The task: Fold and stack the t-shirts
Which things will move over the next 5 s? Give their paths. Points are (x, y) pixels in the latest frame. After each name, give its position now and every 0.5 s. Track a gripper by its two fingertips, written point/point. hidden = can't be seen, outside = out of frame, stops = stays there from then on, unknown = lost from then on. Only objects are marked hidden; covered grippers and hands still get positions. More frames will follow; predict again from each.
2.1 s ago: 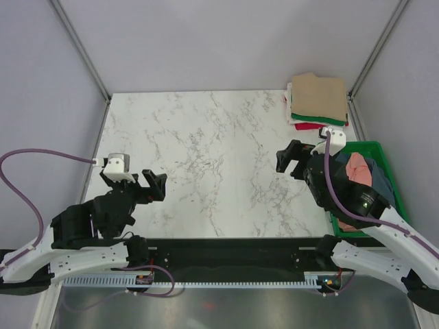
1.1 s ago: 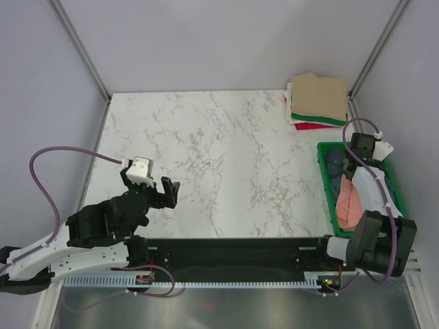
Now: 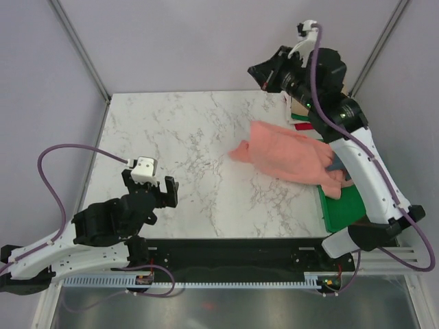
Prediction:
salmon pink t-shirt: (289, 156) (291, 167) (291, 168) (281, 165) (253, 156) (191, 148) (192, 185) stops
blue-grey t-shirt: (346, 159) (349, 151) (350, 150) (347, 150) (330, 152) (269, 161) (265, 166) (265, 166) (280, 142) (298, 140) (307, 168)
green plastic bin: (355, 184) (355, 184) (355, 184) (354, 184) (348, 183) (328, 181) stops
robot's right gripper: (252, 68)/(252, 68) (259, 129)/(282, 132) (252, 172)/(274, 171) (258, 175)/(258, 175) (195, 83)/(195, 83) (208, 101)/(231, 96) (257, 144)/(281, 141) (270, 151)/(286, 147) (284, 133)/(284, 133) (350, 107)/(350, 107) (311, 158)/(336, 165)

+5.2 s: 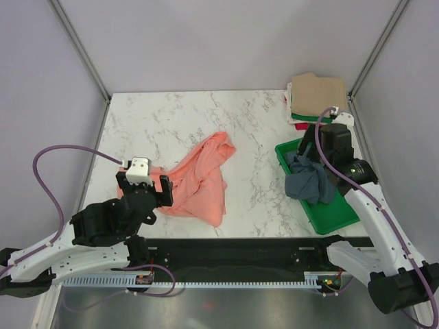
salmon pink t-shirt: (192, 185) (192, 185) (192, 185) (192, 185) (192, 185) (192, 184) (195, 185) (198, 186) (198, 186) (197, 185) (193, 176)
blue-grey t-shirt: (310, 179) (317, 178) (330, 172) (338, 170) stops
green plastic bin: (328, 181) (335, 180) (346, 180) (351, 180) stops
robot's left gripper: (145, 180)/(171, 182) (145, 180)/(172, 182) (148, 180)/(175, 183) (146, 179)/(173, 181) (145, 179)/(171, 181) (141, 179)/(168, 179) (129, 174)/(151, 163) (138, 158)/(156, 146) (139, 154)/(154, 143) (153, 144)/(153, 144) (148, 124)/(148, 124)
robot's right gripper: (299, 144)/(320, 150) (259, 160)/(277, 163) (278, 153)/(296, 159) (223, 146)/(240, 145) (222, 143)/(231, 142) (241, 138)/(241, 138) (279, 157)/(279, 157) (271, 175)/(271, 175) (268, 178)/(268, 178) (267, 179)/(267, 179) (269, 162)/(269, 162)

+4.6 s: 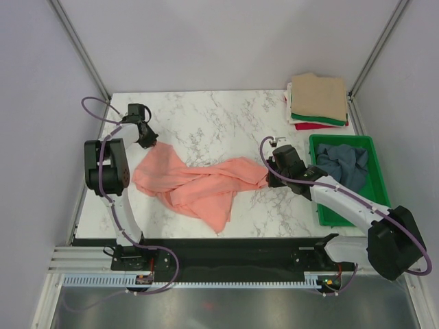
salmon pink t-shirt: (197, 185) (192, 174) (226, 166) (215, 194) (212, 178) (205, 174) (202, 175) (200, 170) (196, 158) stops
robot's left gripper: (155, 144)/(155, 144) (141, 113)/(141, 113) (86, 100)/(86, 100) (60, 132)/(60, 132) (138, 49)/(139, 49) (148, 105)/(160, 100) (144, 141)/(156, 135) (149, 137)/(158, 131) (159, 109)/(172, 101) (135, 148)/(152, 135) (162, 229)/(178, 218)
robot's right gripper: (267, 179)/(267, 179) (271, 147)/(271, 147) (349, 131)/(349, 131) (395, 159)/(395, 159) (290, 104)/(290, 104) (267, 116)/(288, 119) (243, 144)/(261, 146) (244, 144)/(261, 146) (248, 143)/(265, 146) (246, 142)/(264, 141) (251, 180)/(269, 181)

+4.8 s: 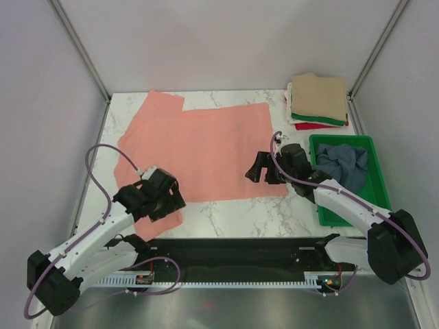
salmon pink t-shirt: (195, 157) (195, 157) (195, 157) (196, 157) (197, 157) (201, 151) (201, 145) (199, 141) stops
robot's left gripper: (164, 214)/(182, 204) (159, 228)/(175, 216) (166, 220)/(167, 220) (169, 217)/(169, 217) (171, 212)/(171, 212) (165, 185)/(165, 185) (154, 157)/(154, 157) (156, 138)/(156, 138) (136, 145)/(154, 139) (130, 197)/(143, 181) (131, 193)/(141, 176)
robot's right gripper: (246, 174)/(265, 175) (252, 181)/(270, 183) (257, 184)/(276, 187) (277, 186)/(289, 192) (286, 192)/(286, 192) (283, 174)/(283, 174) (281, 156)/(281, 156) (279, 149)/(279, 149) (271, 130)/(288, 139) (275, 159)/(293, 167) (271, 161)/(285, 168)

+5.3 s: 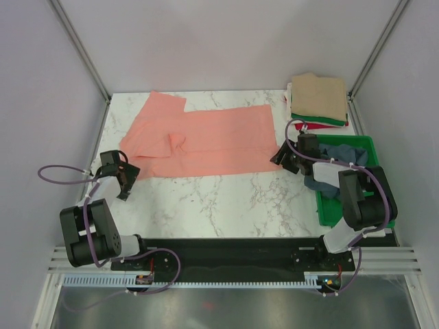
salmon pink t-shirt: (199, 141) (199, 141) (202, 146) (206, 152) (206, 154) (206, 154) (206, 154) (206, 154) (206, 155) (208, 156) (211, 158)
robot's left gripper: (128, 192)/(136, 174) (130, 176)/(130, 176) (120, 166)/(120, 166) (129, 189)/(130, 186) (116, 162)/(124, 145) (147, 94)/(160, 85) (152, 106)/(166, 98) (164, 104)/(169, 100) (167, 107)/(167, 107) (159, 101)/(159, 101) (171, 124)/(171, 124)
robot's right gripper: (271, 160)/(281, 166) (274, 164)/(274, 164) (287, 154)/(287, 154) (289, 175)/(289, 176) (283, 160)/(299, 168) (268, 167)/(284, 170) (264, 175)/(279, 176) (265, 176)/(280, 178) (264, 172)/(280, 174) (255, 123)/(272, 128) (265, 105)/(281, 108)

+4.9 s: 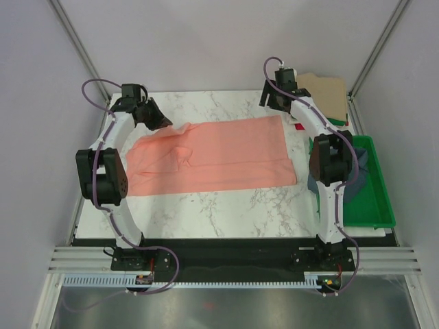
salmon pink t-shirt: (211, 158) (211, 158) (211, 158) (211, 158) (211, 158) (210, 158) (210, 165) (209, 168) (209, 168) (209, 168) (209, 162)
robot's left gripper: (170, 123)/(170, 123) (172, 125)/(172, 125) (169, 125)/(169, 125) (168, 125)/(168, 125) (167, 124)/(167, 124) (162, 119)/(162, 119) (154, 141)/(154, 141) (148, 156)/(148, 156) (138, 172)/(149, 166) (147, 178)/(156, 171) (152, 163)/(159, 157)
robot's right gripper: (263, 104)/(280, 108) (270, 113)/(282, 116) (277, 116)/(280, 117) (275, 118)/(284, 120) (277, 119)/(277, 119) (274, 121)/(274, 121) (285, 134)/(285, 134) (289, 142)/(289, 142) (290, 149)/(308, 155) (255, 139)/(272, 141) (253, 156)/(267, 159)

